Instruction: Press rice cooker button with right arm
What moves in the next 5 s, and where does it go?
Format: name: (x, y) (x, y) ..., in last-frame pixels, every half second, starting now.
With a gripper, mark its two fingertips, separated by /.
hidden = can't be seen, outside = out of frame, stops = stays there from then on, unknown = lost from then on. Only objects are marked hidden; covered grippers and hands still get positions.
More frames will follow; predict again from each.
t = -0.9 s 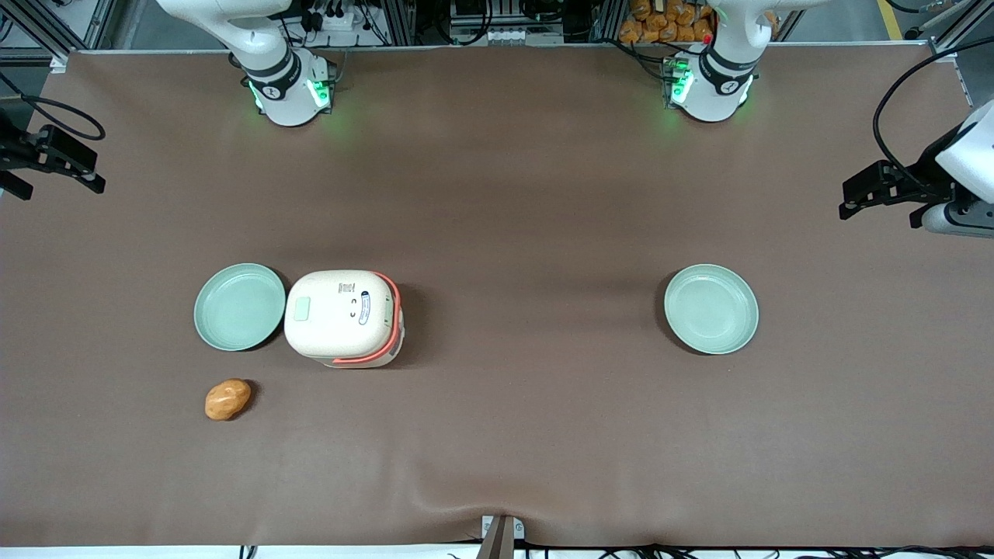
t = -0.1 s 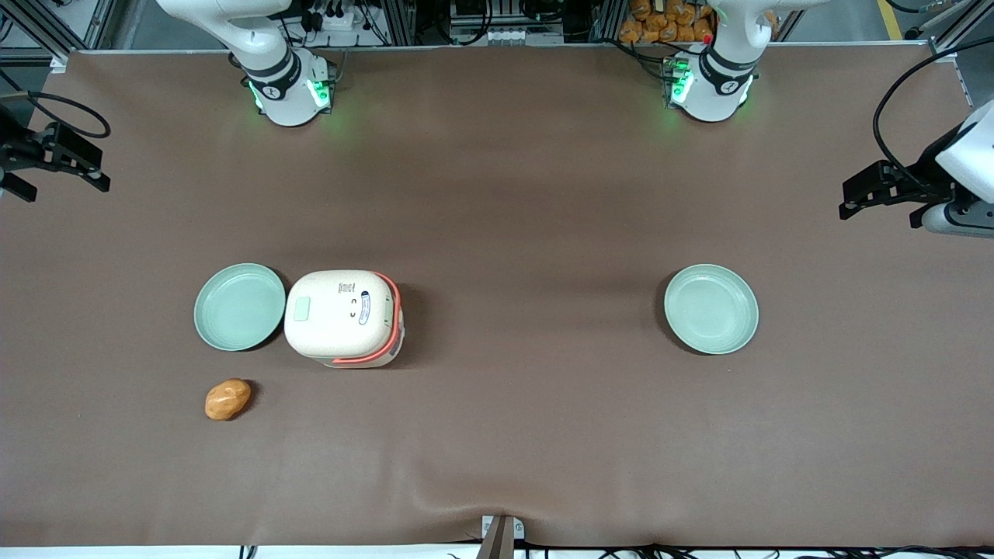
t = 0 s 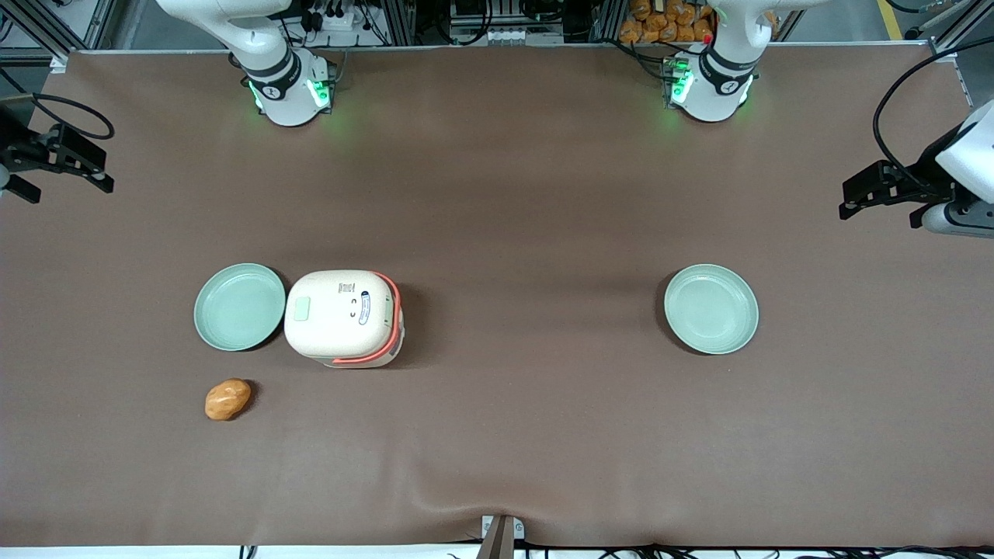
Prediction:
gripper: (43, 198)/(111, 188) (67, 204)/(134, 191) (102, 223)/(154, 212) (193, 244)/(194, 243) (237, 250)/(238, 250) (268, 266)/(269, 266) (279, 288)/(280, 288) (288, 301)/(288, 301) (296, 307)/(297, 307) stops

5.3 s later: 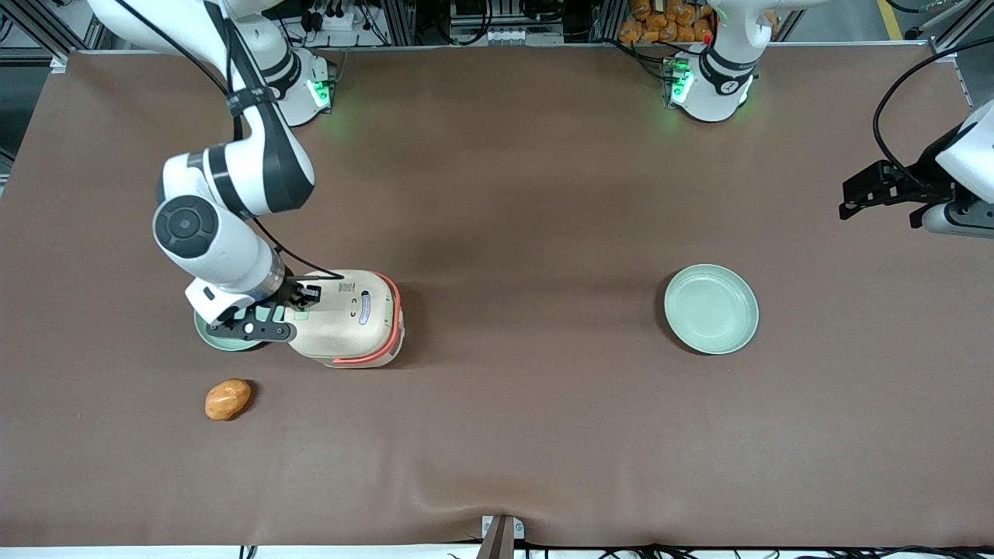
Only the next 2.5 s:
gripper: (299, 305)/(300, 305) (209, 242)/(232, 242) (29, 206)/(96, 197) (17, 175)/(83, 167) (33, 173)/(97, 164) (30, 179)/(97, 173)

